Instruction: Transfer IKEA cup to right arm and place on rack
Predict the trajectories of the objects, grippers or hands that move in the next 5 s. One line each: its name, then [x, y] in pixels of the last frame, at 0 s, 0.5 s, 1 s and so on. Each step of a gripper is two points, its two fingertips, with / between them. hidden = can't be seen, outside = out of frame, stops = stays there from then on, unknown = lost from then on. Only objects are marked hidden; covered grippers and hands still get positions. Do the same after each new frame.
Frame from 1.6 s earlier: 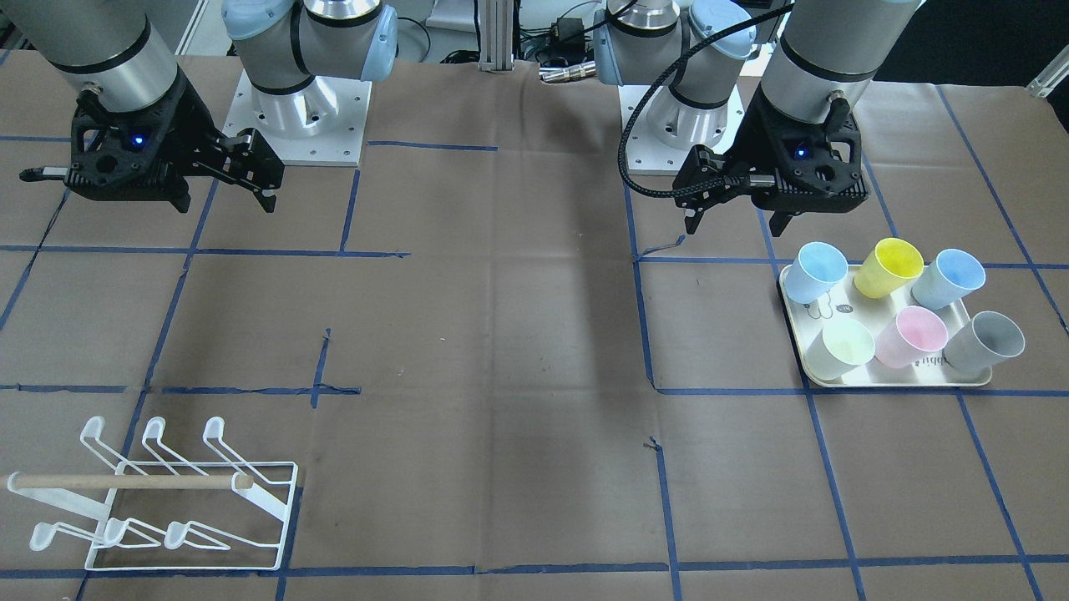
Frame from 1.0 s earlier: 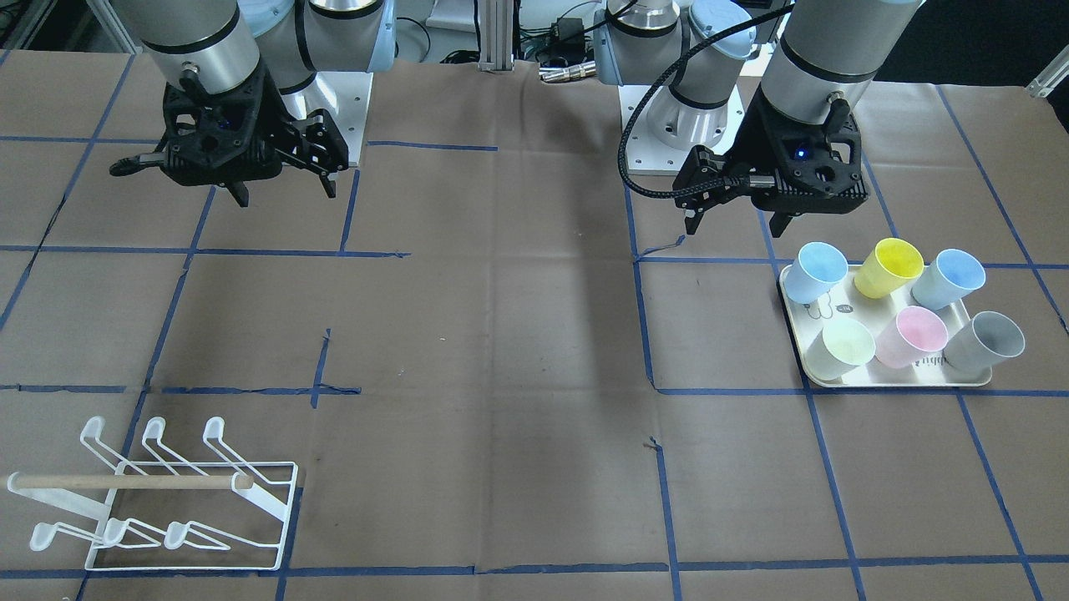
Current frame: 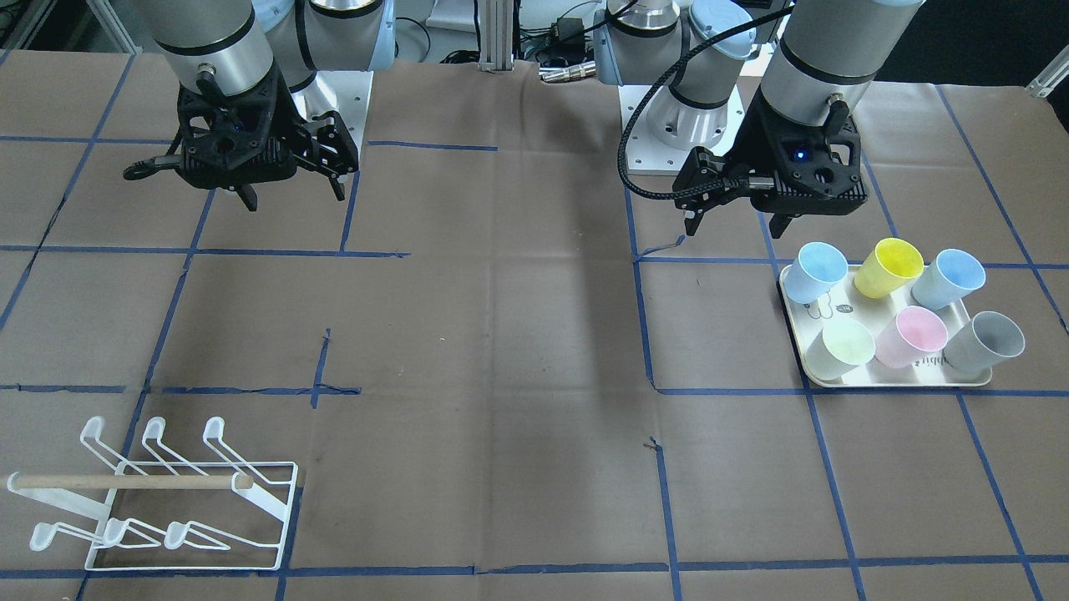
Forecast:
white plastic cup: [839, 347] [839, 347] [839, 347] [839, 347] [839, 347] [839, 347] [839, 347] [839, 347] [849, 347] [884, 344] [919, 342]
robot's left gripper: [769, 233]/[692, 231] [773, 233]/[696, 230] [807, 241]/[730, 233] [913, 254]/[841, 247] [911, 293]/[844, 289] [865, 335]/[805, 334] [839, 333]/[783, 331] [838, 336]/[782, 333] [832, 337]/[796, 336] [831, 333]/[829, 333] [881, 319]/[879, 319]
robot's right gripper: [339, 195]/[260, 205] [340, 197]/[262, 206] [341, 196]/[263, 206] [339, 207]/[260, 217] [335, 201]/[256, 209] [340, 202]/[262, 210] [340, 203]/[262, 211] [339, 204]/[261, 211] [342, 205]/[265, 213] [369, 204]/[295, 218] [373, 244]/[296, 257]

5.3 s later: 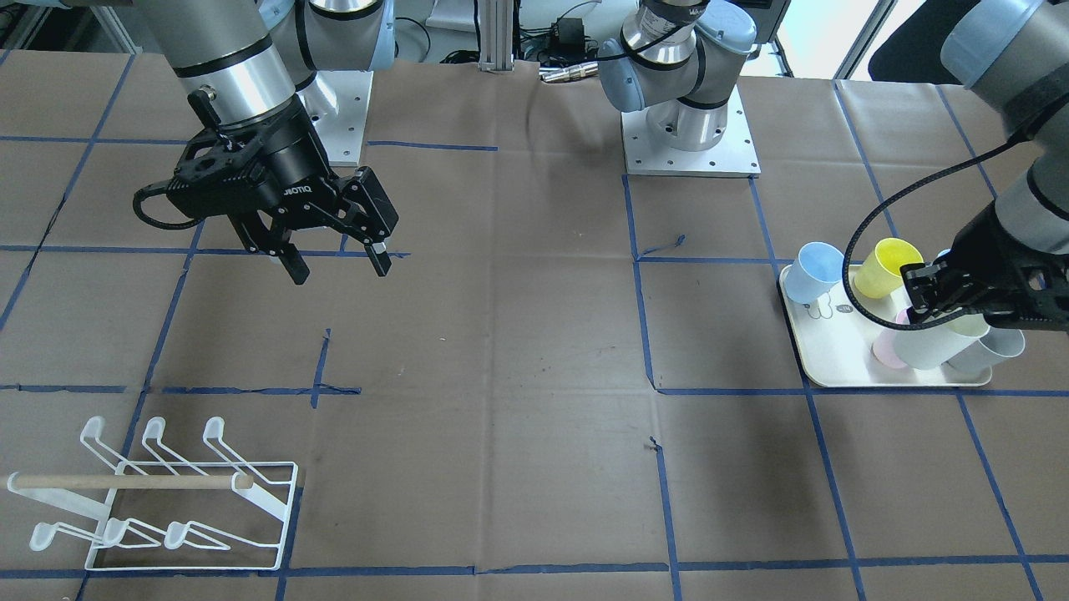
white plastic cup: [937, 341] [891, 399] [845, 458] [750, 448] [637, 411] [568, 385] [555, 372] stops
robot's left gripper: [913, 319]/[911, 319] [908, 388]/[906, 388] [840, 438]/[838, 437] [714, 422]/[712, 420] [599, 379]/[597, 377] [547, 343]/[546, 341] [541, 337]/[539, 336] stops
robot's right gripper: [383, 270]/[310, 278] [425, 278]/[369, 284] [442, 273]/[407, 280] [461, 250]/[440, 261] [483, 231]/[471, 242] [487, 246]/[476, 252] [493, 283]/[482, 283] [502, 316]/[489, 313] [523, 354]/[507, 346] [539, 375]/[520, 364] [543, 383]/[523, 371]

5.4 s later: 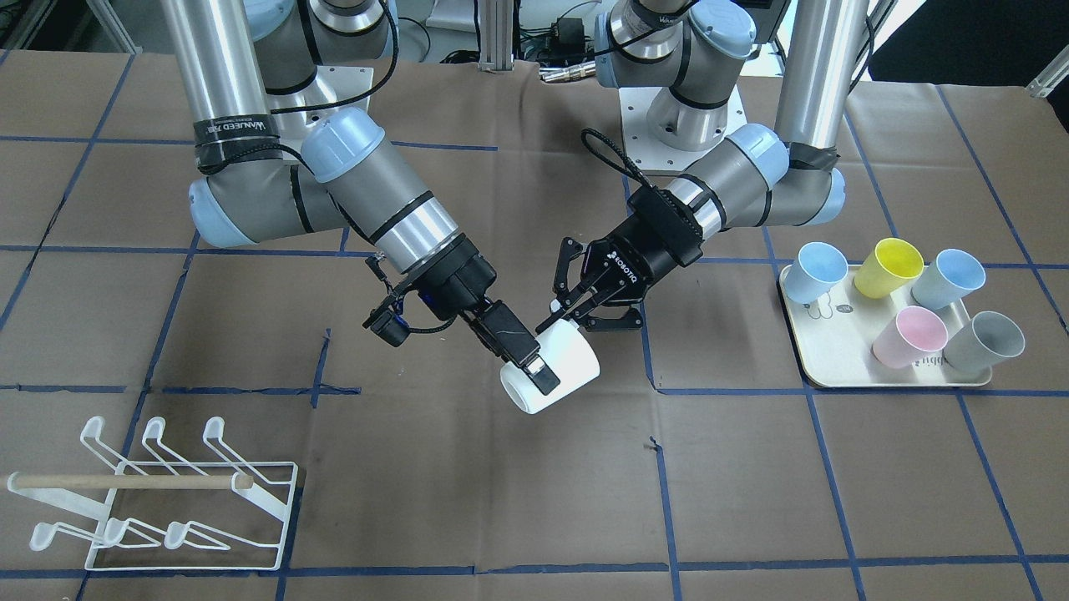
white plastic cup: [551, 367] [551, 366] [551, 365] [551, 364] [501, 388] [430, 417] [290, 453] [184, 475] [115, 494] [125, 505] [135, 518]
robot's left gripper: [539, 336]/[538, 334] [539, 335]/[537, 334] [546, 342]/[538, 334] [589, 361]/[538, 306] [670, 345]/[610, 297] [732, 339]/[666, 299] [773, 346]/[707, 325] [782, 313]/[713, 316] [807, 234]/[736, 248] [817, 216]/[743, 227] [851, 207]/[784, 209]
robot's right gripper: [550, 385]/[529, 372] [556, 386]/[539, 376] [558, 385]/[541, 376] [558, 385]/[541, 376] [535, 398]/[517, 392] [458, 424]/[425, 432] [323, 462]/[267, 470] [206, 487]/[129, 488] [139, 516]/[56, 511] [146, 534]/[69, 527] [167, 535]/[96, 529]

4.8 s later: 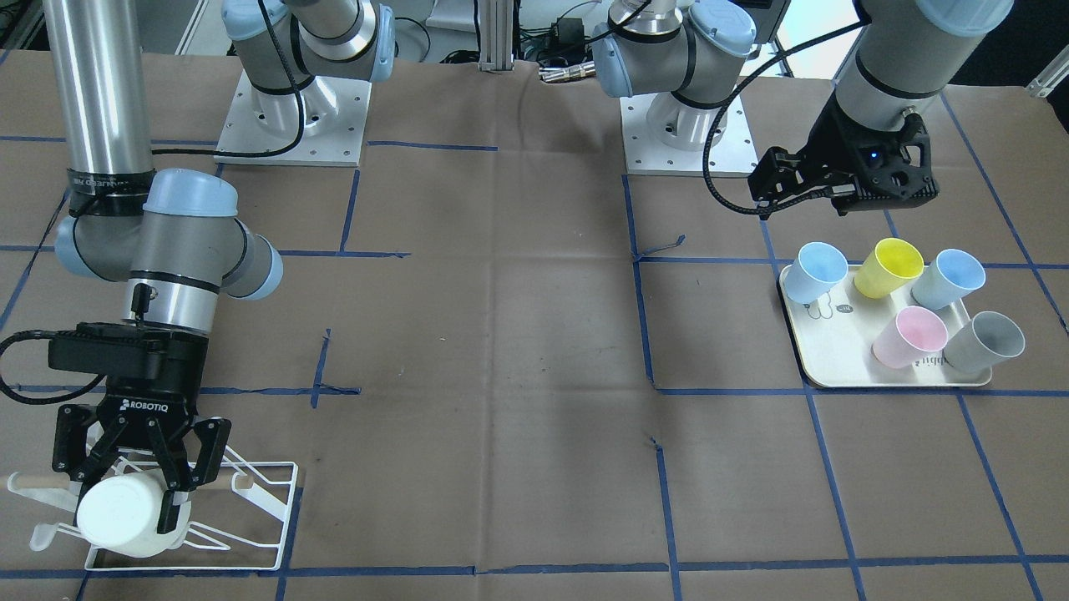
white plastic cup: [132, 513] [142, 529] [151, 533] [161, 536] [174, 538] [187, 541] stops
light blue plastic cup: [815, 272] [815, 272] [815, 272] [815, 272] [815, 272] [815, 272] [840, 268] [868, 263] [896, 258] [955, 293] [941, 343]
robot's left gripper: [836, 211]/[765, 215] [877, 202]/[814, 201] [874, 218]/[816, 214] [845, 251]/[792, 246] [828, 269]/[777, 265] [823, 273]/[777, 270] [802, 271]/[789, 270] [815, 261]/[813, 261] [863, 246]/[861, 246] [938, 269]/[936, 269] [946, 351]/[944, 350]
robot's right gripper: [160, 531]/[87, 525] [171, 546]/[100, 542] [182, 552]/[112, 548] [187, 553]/[117, 548] [197, 548]/[105, 541] [165, 539]/[62, 532] [176, 471]/[54, 468] [323, 414]/[213, 434] [386, 389]/[305, 424] [420, 380]/[373, 412] [450, 393]/[421, 413]

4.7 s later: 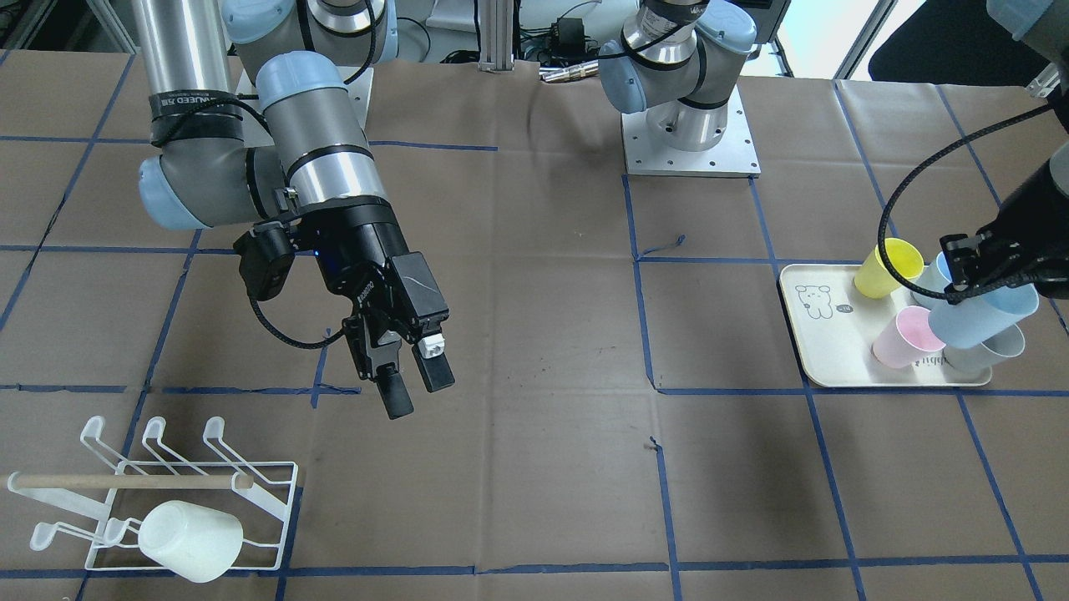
light blue plastic cup: [982, 312] [915, 363] [847, 414] [780, 454] [716, 429] [652, 404] [590, 379] stops
robot's left gripper: [952, 296]/[950, 296] [929, 386]/[926, 385] [858, 450]/[855, 448] [746, 423]/[744, 421] [603, 368]/[602, 366] [570, 351]/[568, 349] stops
robot's right gripper: [436, 387]/[401, 412] [455, 393]/[426, 412] [476, 384]/[447, 401] [480, 384]/[455, 397] [481, 386]/[459, 397] [487, 390]/[469, 397] [505, 395]/[492, 395] [527, 391]/[511, 392] [549, 393]/[533, 393] [564, 391]/[547, 392] [580, 393]/[561, 394]

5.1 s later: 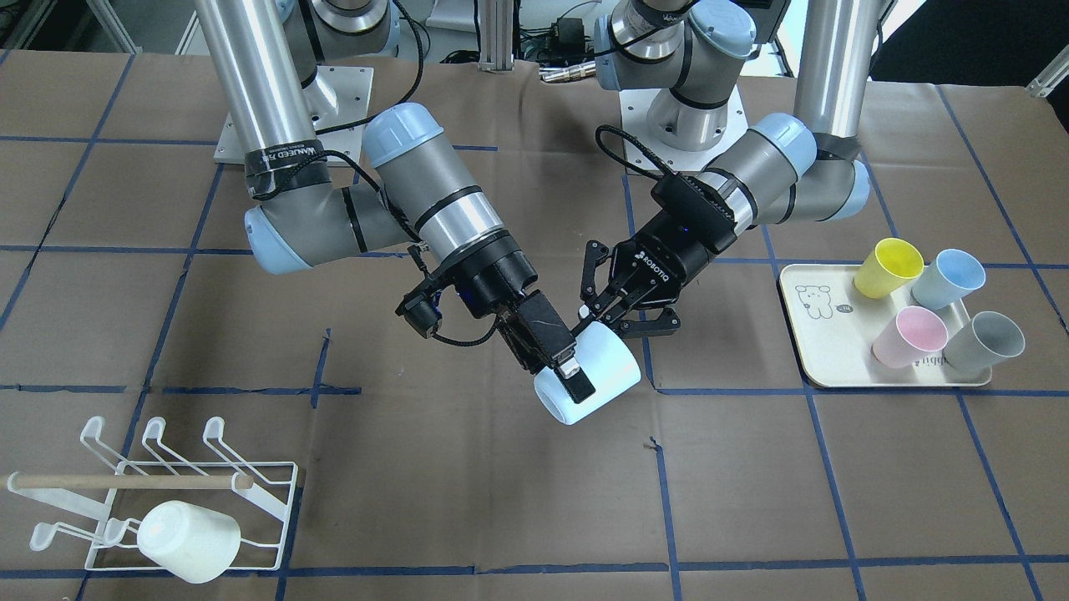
light blue plastic cup: [588, 374] [589, 373] [591, 372] [554, 392] [502, 419] [412, 457] [273, 506] [84, 525] [23, 521] [0, 521] [0, 528]
robot's left gripper: [570, 345]/[568, 343] [571, 345]/[569, 343] [590, 362]/[567, 339] [630, 371]/[568, 315] [736, 351]/[667, 304] [784, 356]/[716, 316] [822, 392]/[752, 370] [795, 357]/[724, 357] [803, 263]/[727, 269] [793, 242]/[713, 247] [790, 242]/[709, 245]
robot's right gripper: [582, 394]/[563, 394] [585, 400]/[570, 400] [586, 400]/[571, 400] [585, 401]/[570, 401] [533, 428]/[519, 429] [421, 480]/[389, 490] [293, 521]/[234, 536] [102, 548]/[22, 556] outside outside outside

